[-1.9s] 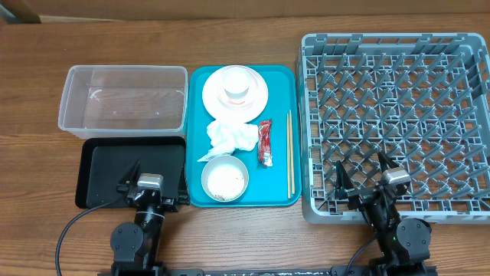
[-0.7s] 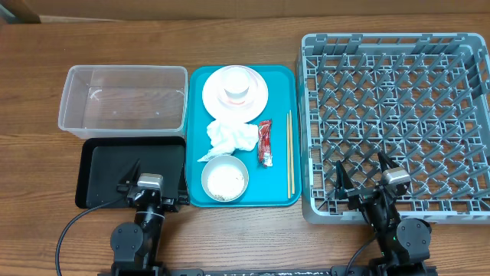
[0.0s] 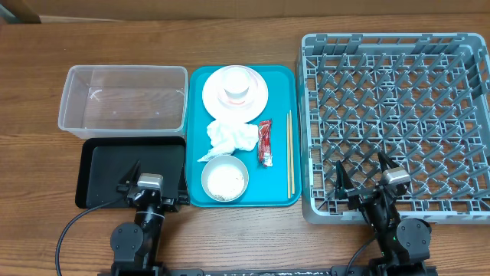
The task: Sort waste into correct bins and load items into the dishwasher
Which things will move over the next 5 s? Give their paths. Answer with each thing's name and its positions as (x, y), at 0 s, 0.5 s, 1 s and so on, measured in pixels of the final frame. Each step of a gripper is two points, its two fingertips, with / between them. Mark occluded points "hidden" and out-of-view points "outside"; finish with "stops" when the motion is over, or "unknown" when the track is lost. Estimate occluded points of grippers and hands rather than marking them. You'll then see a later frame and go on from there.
robot's left gripper: (141, 160)/(182, 164) (141, 160)/(182, 164) (141, 160)/(182, 164) (141, 160)/(182, 164) (162, 151)/(200, 170) (173, 138)/(205, 168) (227, 122)/(231, 136) (243, 127)/(241, 133) (246, 132)/(246, 132) (224, 139)/(224, 139) (186, 120)/(209, 114)

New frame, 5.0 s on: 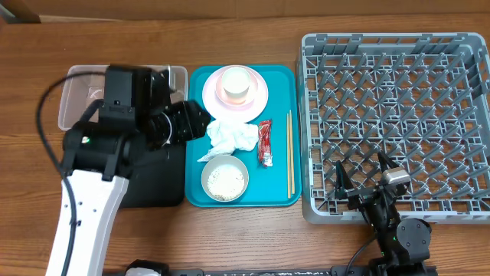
crumpled white napkin: (230, 139) (230, 139) (230, 139) (230, 140) (229, 140) (220, 117) (158, 94) (136, 106) (137, 111) stops
robot's left gripper: (186, 120)/(209, 114) (186, 132)/(227, 127) (203, 144)/(240, 140) (209, 145)/(244, 145) (220, 147)/(234, 148) (224, 130)/(224, 130) (147, 93)/(147, 93) (102, 120)/(138, 107) (129, 104)/(164, 91) (148, 108)/(148, 108) (137, 126)/(137, 126)

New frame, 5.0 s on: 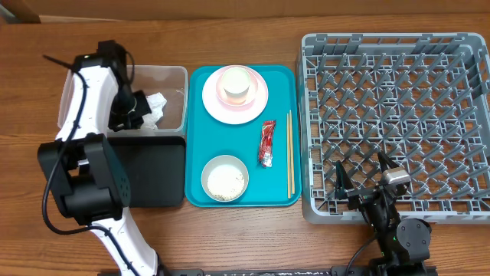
red wrapper: (266, 143) (266, 143) (266, 143) (266, 143) (266, 143) (266, 143) (266, 143) (266, 143) (266, 143) (272, 150) (247, 115)
robot's left gripper: (137, 126)/(137, 126) (124, 127)/(130, 124) (113, 120)/(132, 112) (179, 89)/(197, 81) (252, 123)/(274, 127) (273, 134)/(278, 136) (269, 142)/(277, 145) (263, 145)/(275, 149) (257, 155)/(268, 158) (260, 160)/(260, 160) (237, 129)/(237, 129)

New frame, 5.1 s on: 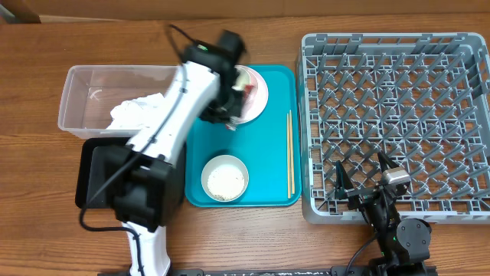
red wrapper: (240, 107) (156, 100) (163, 104) (171, 108) hidden (171, 108) stops
robot's left gripper: (223, 120)/(223, 120) (149, 117)/(149, 117) (135, 123)/(151, 115) (155, 121)/(167, 115) (239, 154)/(239, 154) (274, 179)/(274, 180) (267, 172)/(276, 176) (266, 167)/(281, 174) (264, 179)/(274, 183) (252, 182)/(258, 184) (249, 181)/(254, 183)

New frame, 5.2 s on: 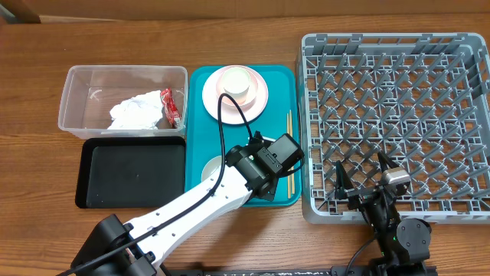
small white bowl: (225, 178) (225, 178) (225, 178) (225, 178) (225, 178) (225, 178) (226, 178) (225, 177) (217, 164) (194, 151) (164, 145)
white rice: hidden hidden hidden hidden (226, 182) (226, 183) (226, 183) (226, 181) (218, 168) (194, 156) (163, 151)
robot's left gripper: (249, 181)/(254, 182) (247, 181)/(252, 183) (243, 178)/(253, 181) (242, 178)/(254, 181) (243, 181)/(253, 183) (243, 185)/(250, 187) (244, 186)/(249, 187) (243, 188)/(243, 188) (245, 168)/(246, 168) (214, 156)/(214, 156) (187, 142)/(187, 142)

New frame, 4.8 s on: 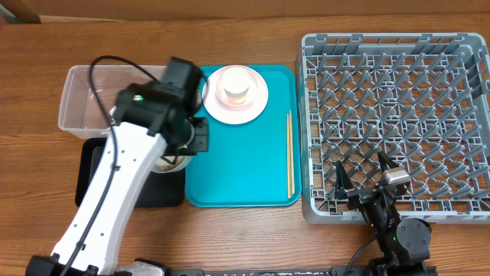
small white bowl: (169, 147) (155, 148) (142, 157) (135, 158) (132, 153) (130, 147) (134, 151) (149, 171) (166, 159) (205, 160) (213, 166)
white rice: (170, 153) (152, 153) (136, 164) (130, 172) (132, 176) stops
robot's left gripper: (193, 146)/(193, 146) (173, 139)/(174, 139) (145, 147)/(145, 147) (136, 149)/(136, 149) (134, 145)/(134, 144) (124, 140)/(124, 140) (123, 142)/(123, 142) (143, 163)/(143, 163) (163, 150)/(163, 150) (216, 156)/(216, 156) (234, 169)/(234, 169)

